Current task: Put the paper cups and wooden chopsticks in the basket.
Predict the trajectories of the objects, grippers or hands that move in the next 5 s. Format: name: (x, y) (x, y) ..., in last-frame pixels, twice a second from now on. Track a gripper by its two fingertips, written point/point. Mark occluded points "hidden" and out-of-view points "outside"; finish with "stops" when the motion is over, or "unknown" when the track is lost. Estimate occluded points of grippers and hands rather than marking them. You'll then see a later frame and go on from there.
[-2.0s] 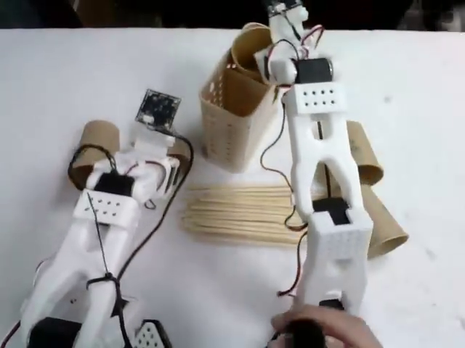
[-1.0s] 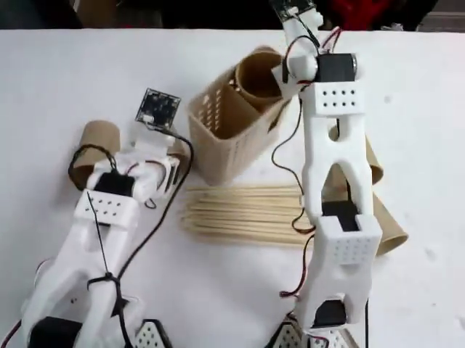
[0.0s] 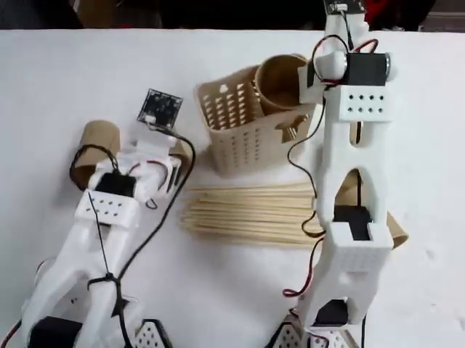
brown paper cup: (96, 154) (96, 154) (96, 154) (96, 154) (100, 154) (100, 154) (100, 154) (100, 154) (103, 152) (104, 144) (98, 133)
left gripper: (158, 159)/(149, 156) (158, 159)/(149, 156) (129, 154)/(118, 151) (99, 150)/(86, 147) (79, 159)/(61, 152) (90, 184)/(58, 169) (90, 182)/(55, 162) (89, 173)/(55, 150) (96, 163)/(67, 143) (98, 151)/(79, 137) (84, 136)/(76, 131)
right gripper: (304, 85)/(315, 83) (302, 90)/(320, 85) (314, 125)/(333, 119) (325, 161)/(346, 153) (326, 235)/(345, 226) (335, 244)/(351, 237) (332, 244)/(347, 236) (328, 244)/(343, 236) stops

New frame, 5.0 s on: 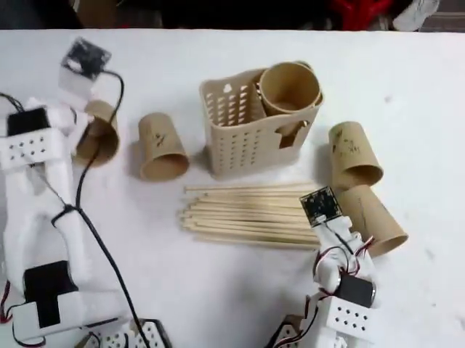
brown paper cup: (98, 133) (157, 99) (259, 91) (287, 102) (293, 94) (298, 88) (296, 88) (290, 89) stops
left gripper: (84, 136)/(76, 131) (138, 108)/(128, 102) (236, 103)/(226, 95) (267, 109)/(258, 101) (271, 98)/(262, 89) (277, 90)/(267, 81) (277, 88)/(263, 74) (255, 85)/(234, 64) (179, 91)/(150, 76) (144, 142)/(119, 128) (144, 167)/(121, 153)
right gripper: (328, 244)/(343, 236) (328, 244)/(343, 236) (328, 244)/(343, 236) (328, 244)/(343, 236) (328, 244)/(343, 236) (328, 244)/(343, 236) (328, 244)/(343, 236) (329, 244)/(343, 236) (333, 243)/(350, 234) (355, 244)/(391, 217) (364, 245)/(405, 214)

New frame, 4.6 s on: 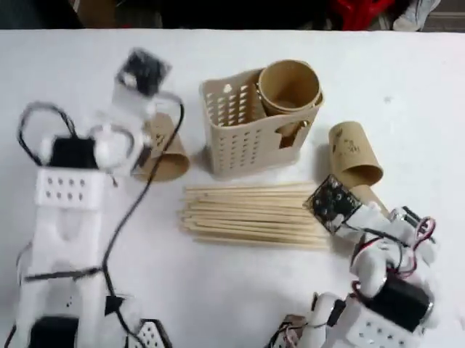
brown paper cup: (373, 220) (373, 220) (372, 222) (372, 233) (366, 222) (334, 116) (309, 60) (297, 67) (291, 74) (290, 81) (289, 86)
left gripper: (139, 155)/(115, 141) (146, 170)/(122, 156) (150, 182)/(128, 169) (151, 182)/(128, 169) (150, 180)/(129, 168) (153, 178)/(134, 169) stops
right gripper: (359, 244)/(400, 213) (365, 245)/(406, 214) (371, 246)/(410, 218) (379, 253)/(401, 238) (382, 235)/(395, 230) (358, 130)/(372, 127) (335, 71)/(349, 69) (318, 70)/(332, 68) (311, 73)/(324, 71) (310, 80)/(322, 78) (307, 87)/(320, 83)

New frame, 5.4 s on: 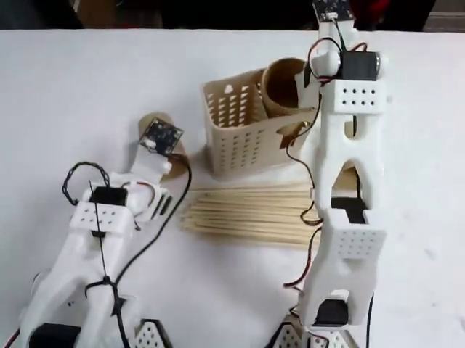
brown paper cup: (355, 155) (355, 155) (355, 155) (355, 155) (355, 155) (358, 155) (362, 156) (393, 197) (381, 152) (331, 86) (304, 67)
right gripper: (304, 90)/(320, 85) (324, 78)/(347, 73) (342, 102)/(365, 89) (360, 173)/(415, 138) (362, 186)/(404, 155) (368, 184)/(396, 163) (374, 179)/(388, 170) (400, 204)/(411, 196) (395, 174)/(408, 170) (359, 94)/(376, 88) (331, 68)/(345, 66)

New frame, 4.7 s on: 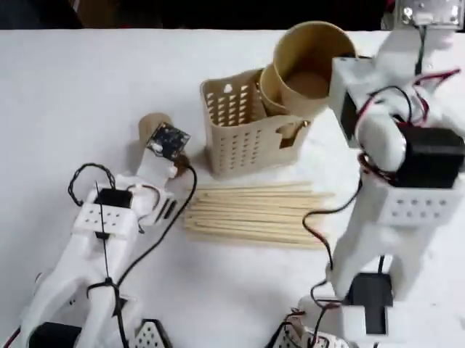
brown paper cup: (314, 70) (297, 65) (293, 64) (297, 65) (290, 82) stops
left gripper: (159, 181)/(139, 171) (159, 181)/(139, 171) (159, 181)/(139, 171) (159, 181)/(139, 171) (159, 181)/(139, 171) (159, 181)/(139, 171) (159, 181)/(139, 171) (157, 181)/(135, 169) (146, 168)/(115, 145) (147, 164)/(114, 134) (148, 152)/(122, 126)
right gripper: (343, 74)/(358, 70) (323, 65)/(336, 63) (313, 61)/(329, 62) (310, 62)/(331, 65) (310, 60)/(332, 64) (300, 73)/(322, 73) (299, 85)/(321, 84) (308, 123)/(330, 118) (326, 214)/(346, 206) (343, 248)/(361, 240) (344, 254)/(359, 248)

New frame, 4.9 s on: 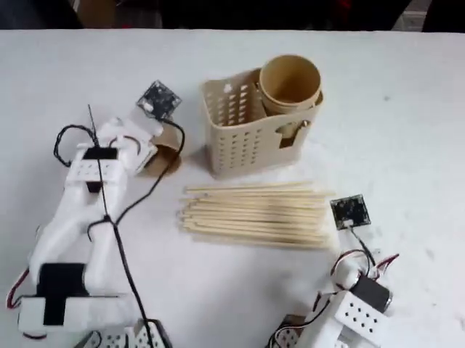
brown paper cup: (159, 144) (153, 131) (142, 101) (193, 70) (272, 70) (286, 91) (288, 85) (290, 79) (292, 72) (289, 80) (286, 81)
left gripper: (149, 155)/(121, 127) (142, 138)/(126, 125) (129, 107)/(120, 102) (173, 82)/(163, 75) (245, 86)/(235, 77) (262, 100)/(253, 91) (264, 91)/(252, 80) (266, 83)/(251, 69) (268, 74)/(250, 57) (271, 81)/(254, 66) (273, 86)/(259, 75)

